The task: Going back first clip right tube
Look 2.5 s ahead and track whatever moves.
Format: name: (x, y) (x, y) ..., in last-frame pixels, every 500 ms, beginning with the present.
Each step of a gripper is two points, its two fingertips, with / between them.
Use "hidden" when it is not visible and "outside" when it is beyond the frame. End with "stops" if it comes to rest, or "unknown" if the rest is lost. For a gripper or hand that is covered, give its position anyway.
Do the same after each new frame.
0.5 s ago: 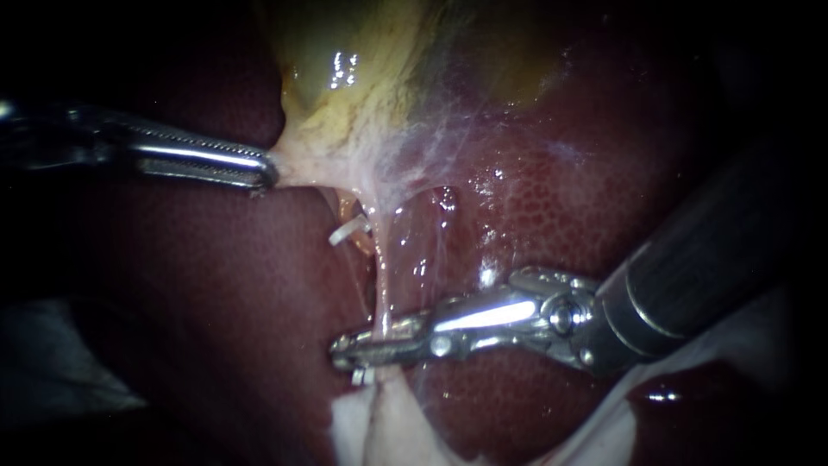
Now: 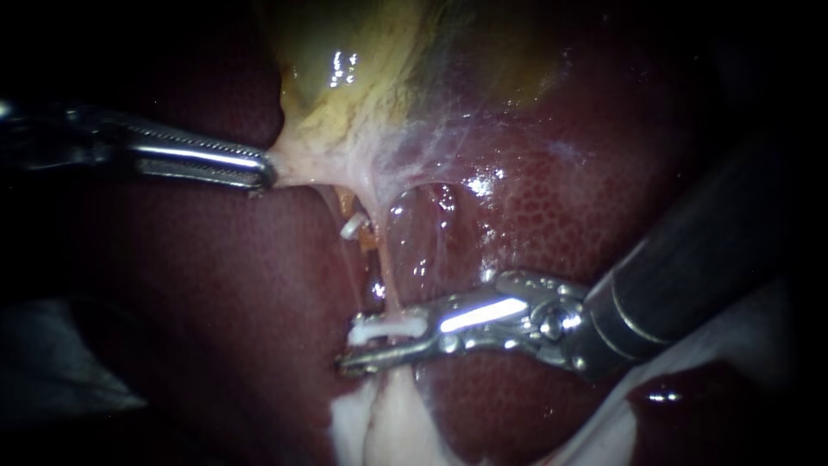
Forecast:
left gripper: (273, 167)/(268, 183) (269, 167)/(264, 183) (266, 167)/(261, 183) (266, 167)/(261, 183) (281, 170)/(276, 186) (307, 179)/(301, 194)
right gripper: (356, 322)/(343, 368) (390, 296)/(378, 353) (426, 267)/(416, 337) (470, 236)/(462, 316) (505, 227)/(498, 306) (505, 227)/(498, 308)

